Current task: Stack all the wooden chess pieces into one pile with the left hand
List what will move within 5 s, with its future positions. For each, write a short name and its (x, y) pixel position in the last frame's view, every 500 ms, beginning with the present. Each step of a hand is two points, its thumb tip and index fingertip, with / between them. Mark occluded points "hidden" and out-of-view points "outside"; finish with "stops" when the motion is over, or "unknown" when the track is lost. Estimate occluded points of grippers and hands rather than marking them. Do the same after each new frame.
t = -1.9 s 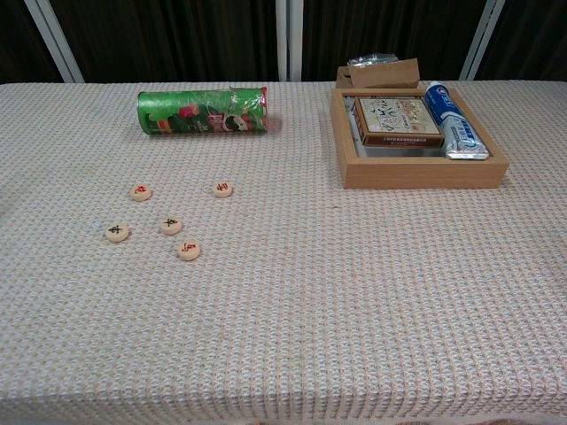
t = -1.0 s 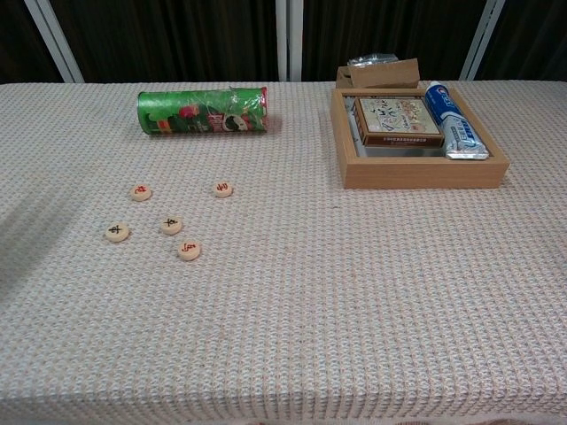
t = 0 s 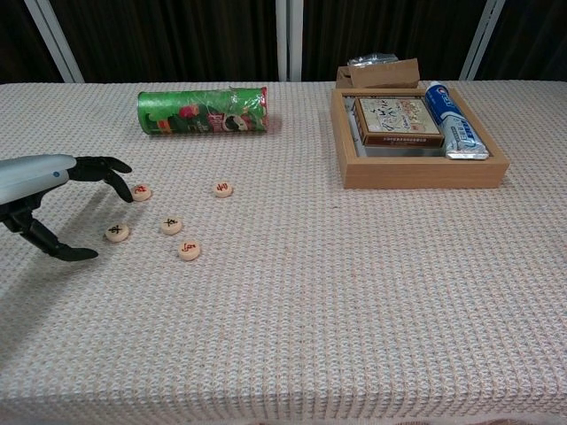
wooden chess piece with black character: (117, 232) (117, 232) (116, 230) (114, 221) (128, 197) (138, 186) stops
left robot hand: (96, 254)/(130, 200) (114, 246)/(135, 214) (114, 243)/(125, 220) (112, 233)/(122, 212) (127, 208)/(136, 188) (137, 197)/(145, 178) (138, 197)/(153, 174) (146, 196)/(172, 161) (152, 229)/(179, 198) (159, 238)/(181, 211) (166, 238)/(181, 217)

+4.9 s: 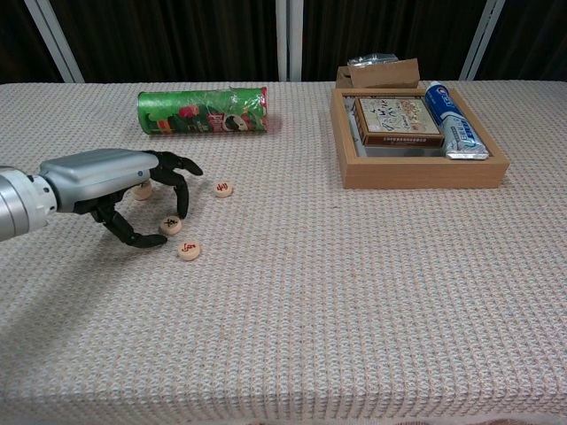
wooden chess piece with black character: (171, 226) (170, 226) (167, 202) (152, 172) (148, 177) (142, 182) (142, 182) (142, 182) hidden hidden hidden
left robot hand: (166, 239)/(182, 217) (167, 236)/(177, 218) (162, 212)/(174, 193) (148, 182)/(158, 165) (145, 186)/(155, 170) (137, 191)/(151, 174) (148, 183)/(175, 151) (149, 232)/(183, 199) (159, 262)/(193, 228) (179, 264)/(204, 237) (182, 262)/(198, 240)

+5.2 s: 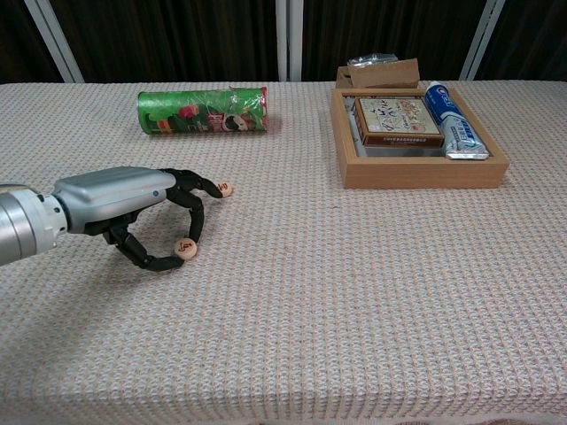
wooden chess piece with red character: (185, 249) (168, 209) (143, 160) (141, 171) (139, 177) stops
left robot hand: (182, 261)/(193, 241) (164, 221)/(176, 202) (140, 171)/(150, 153) (137, 181)/(147, 164) (135, 186)/(144, 169) (133, 185)/(149, 165) (126, 177)/(151, 137) (134, 181)/(150, 102) (164, 190)/(164, 104) (166, 192)/(162, 109) (160, 192)/(156, 110)

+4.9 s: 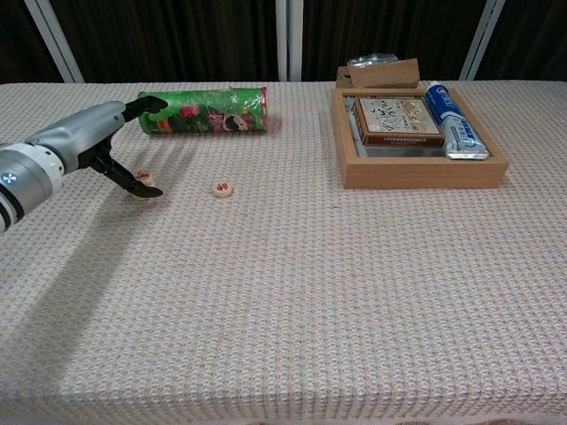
left robot hand: (161, 192)/(158, 111) (157, 189)/(152, 108) (163, 194)/(174, 124) (154, 212)/(185, 160) (138, 219)/(170, 175) (133, 221)/(162, 181) (131, 221)/(157, 183) (135, 218)/(163, 177) (153, 211)/(182, 165) (190, 206)/(208, 168) (216, 202)/(227, 172)

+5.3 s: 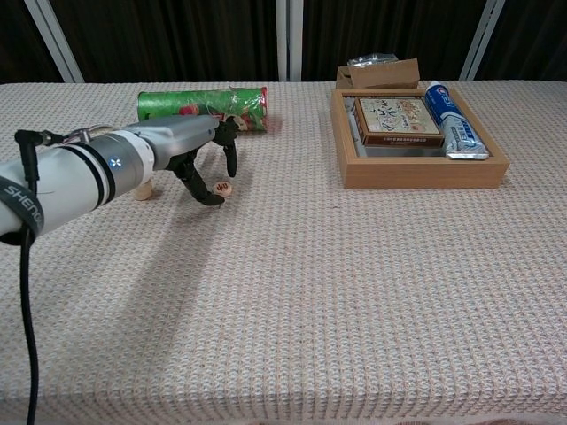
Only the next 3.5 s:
wooden chess piece with red character: (222, 189) (222, 188) (208, 177) (149, 148) (116, 156) (131, 164) (137, 167) (140, 169)
left robot hand: (222, 200)/(232, 175) (221, 198)/(228, 181) (208, 187)/(214, 170) (149, 158)/(156, 140) (116, 166)/(123, 149) (131, 174)/(138, 157) (136, 176)/(144, 160) (128, 169)/(144, 145)

